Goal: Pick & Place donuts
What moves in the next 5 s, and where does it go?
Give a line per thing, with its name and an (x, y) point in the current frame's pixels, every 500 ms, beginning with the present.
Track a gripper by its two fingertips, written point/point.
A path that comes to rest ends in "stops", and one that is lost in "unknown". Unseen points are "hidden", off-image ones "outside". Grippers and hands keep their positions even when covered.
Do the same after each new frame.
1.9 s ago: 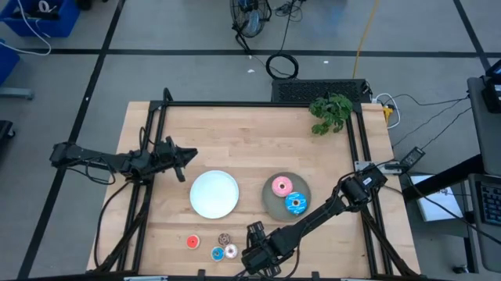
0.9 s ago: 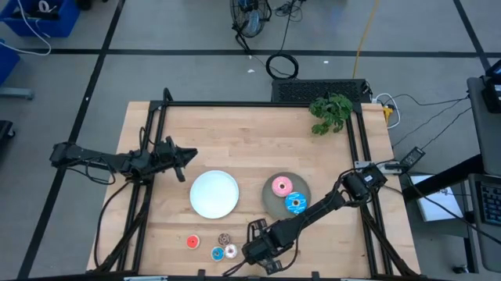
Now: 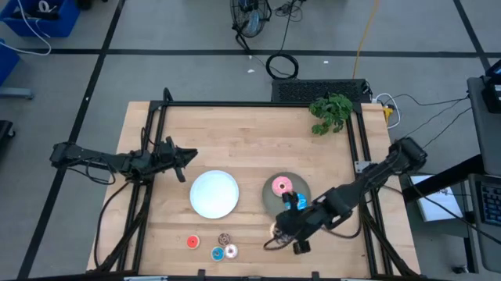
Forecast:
large chocolate striped donut: (279, 230) (285, 226) (281, 216) (277, 206) (273, 200) (274, 203) (275, 204) (274, 204) stops
robot's right gripper: (279, 228)/(279, 227) (284, 224)/(284, 224) (282, 220)/(282, 219) (274, 197)/(274, 196) (272, 196)/(272, 195) (273, 199)/(273, 198) (273, 203)/(274, 196) (274, 204)/(275, 194) (272, 202)/(273, 189) (271, 201)/(271, 189) (282, 188)/(282, 187)

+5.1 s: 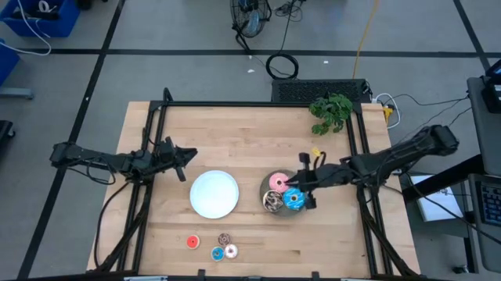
robot's left gripper: (197, 149)/(198, 151) (197, 149)/(198, 151) (196, 146)/(197, 148) (196, 146)/(197, 148) (200, 156)/(200, 158) (200, 158)/(200, 160) (206, 186)/(206, 187) (198, 205)/(198, 205) (196, 224)/(198, 227) (193, 236)/(196, 246) (189, 233)/(192, 243)
robot's right gripper: (284, 184)/(284, 183) (290, 179)/(290, 179) (304, 171)/(304, 171) (311, 169)/(311, 169) stops

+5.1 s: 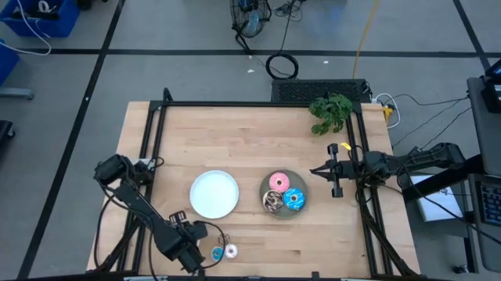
robot's left gripper: (187, 232)/(190, 241) (189, 229)/(191, 239) (195, 231)/(197, 241) (195, 235)/(196, 242) (197, 231)/(197, 231) (211, 190)/(211, 191) (215, 181)/(215, 182) (216, 181)/(216, 181) stops

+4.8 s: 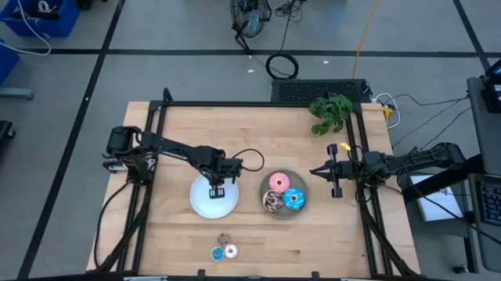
robot's left gripper: (219, 179)/(219, 180) (219, 178)/(220, 182) (218, 172)/(219, 183) (218, 173)/(219, 185) (218, 172)/(219, 184) (219, 172)/(221, 185) (221, 176)/(223, 190) (219, 174)/(219, 187) (228, 175)/(227, 189) (231, 171)/(231, 185) (233, 172)/(234, 185)
robot's right gripper: (310, 171)/(310, 171) (310, 172)/(310, 172) (310, 171)/(310, 171) (310, 172)/(310, 172) (307, 172)/(307, 172) (272, 192)/(272, 192) (239, 198)/(239, 198) (237, 195)/(237, 195) (239, 196)/(239, 196) (237, 189)/(237, 189) (232, 190)/(232, 190)

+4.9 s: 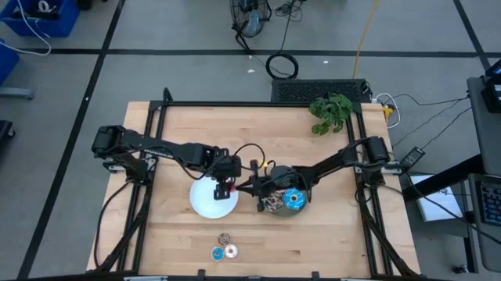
small red donut: (230, 187) (213, 197) hidden hidden hidden (201, 203) (201, 203) (201, 203) (201, 203) (201, 203) hidden
robot's left gripper: (232, 171)/(233, 185) (229, 174)/(229, 188) (217, 181)/(217, 194) (212, 197)/(212, 200) (222, 192)/(222, 193) (216, 186)/(216, 186) (208, 180)/(208, 180) (202, 179)/(202, 179) (203, 175)/(203, 175) (210, 177)/(210, 178) (228, 214)/(228, 220)
robot's right gripper: (234, 188)/(234, 188) (229, 189)/(229, 189) (235, 195)/(235, 195) (266, 191)/(266, 191) (303, 187)/(303, 187) (310, 185)/(310, 185) (313, 179)/(313, 179) (317, 181)/(317, 181) stops

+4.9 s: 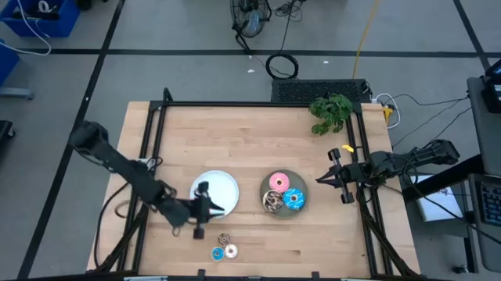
robot's left gripper: (226, 210)/(226, 214) (231, 228)/(230, 238) (227, 231)/(226, 242) (227, 231)/(226, 242) (227, 230)/(226, 240) (227, 233)/(227, 238) (228, 233)/(228, 234) (225, 216)/(225, 216) (223, 209)/(223, 210) (219, 208)/(219, 209) (222, 190)/(222, 190)

